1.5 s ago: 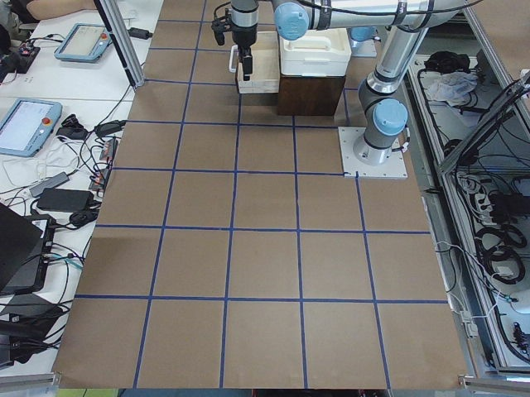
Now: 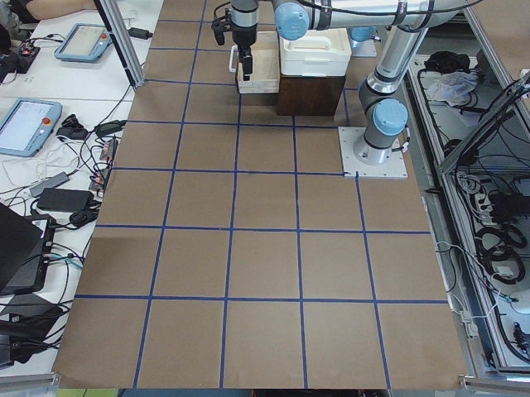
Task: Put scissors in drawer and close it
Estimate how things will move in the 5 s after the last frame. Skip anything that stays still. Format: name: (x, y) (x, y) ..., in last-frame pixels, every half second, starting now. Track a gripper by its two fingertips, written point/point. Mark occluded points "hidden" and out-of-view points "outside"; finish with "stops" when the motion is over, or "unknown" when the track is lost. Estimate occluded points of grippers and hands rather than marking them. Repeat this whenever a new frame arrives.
robot's right gripper: outside outside outside outside outside (236, 1)/(251, 0) (237, 6)/(252, 4) (233, 8)/(248, 7) (233, 8)/(247, 8) (233, 10)/(246, 10) (235, 11)/(242, 11)

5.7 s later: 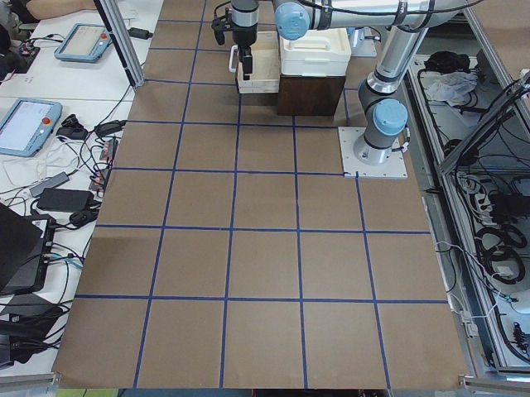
orange-handled scissors: hidden hidden hidden hidden hidden (248, 45) (251, 49) (255, 53) (258, 57) (259, 59) (261, 62)
robot's right gripper: (235, 6)/(240, 7) outside outside (235, 9)/(241, 9) (239, 24)/(246, 24) (240, 43)/(247, 43) (245, 48)/(252, 48) (251, 52)/(258, 53) (254, 54)/(261, 54) (256, 57)/(263, 57) (258, 60)/(265, 60)

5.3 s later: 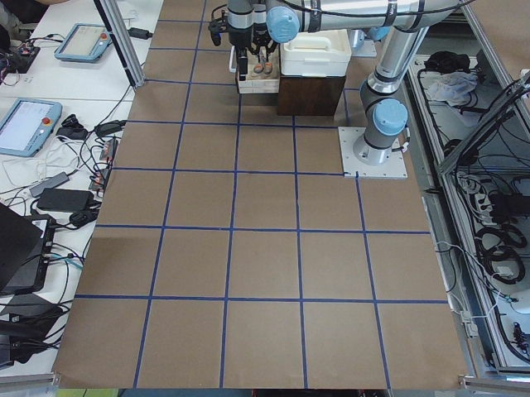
robot's left gripper: (242, 81)/(239, 65) (243, 81)/(239, 64) (243, 81)/(239, 64) (242, 81)/(239, 64) (242, 80)/(239, 63) (240, 79)/(237, 62) (236, 80)/(233, 63) (233, 84)/(231, 67) (218, 69)/(219, 53) (213, 68)/(214, 53) (215, 75)/(216, 61)
robot's right gripper: (259, 62)/(266, 62) (261, 64)/(270, 62) (251, 60)/(270, 57) (239, 49)/(259, 47) (228, 17)/(247, 15) outside outside outside stops

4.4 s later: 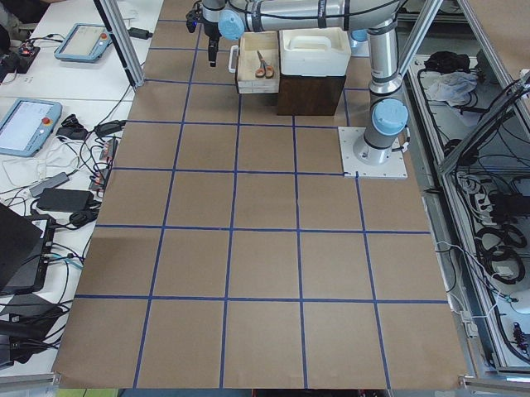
orange-handled scissors: (264, 67) (264, 67) (265, 67) (266, 67) (268, 67) (273, 67) (277, 67) hidden hidden hidden hidden
wooden drawer with white handle: (258, 62) (258, 62) (258, 62) (260, 62) (262, 62) (267, 62) (273, 62) (280, 62) (286, 62) (289, 62) (292, 62)
robot's left gripper: (213, 67)/(215, 52) (214, 74)/(215, 60) (220, 77)/(220, 63) (226, 77)/(226, 64) (232, 74)/(232, 61) (237, 74)/(236, 61) (244, 75)/(243, 61) (251, 75)/(250, 62) (258, 78)/(257, 65) (262, 78)/(261, 66) (266, 78)/(263, 65)

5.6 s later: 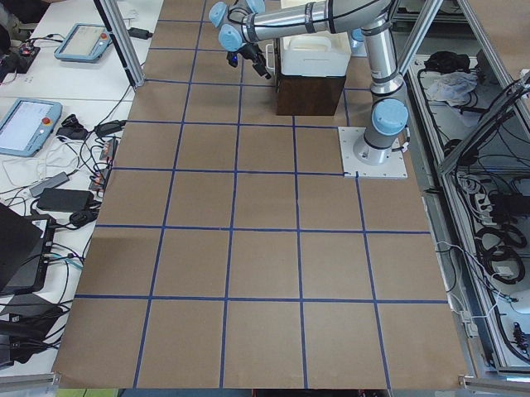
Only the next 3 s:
robot's left gripper: (270, 78)/(267, 66) (269, 79)/(266, 67) (252, 77)/(249, 64) (225, 72)/(223, 56) (216, 65)/(216, 47) (219, 66)/(220, 50) (227, 66)/(228, 49)

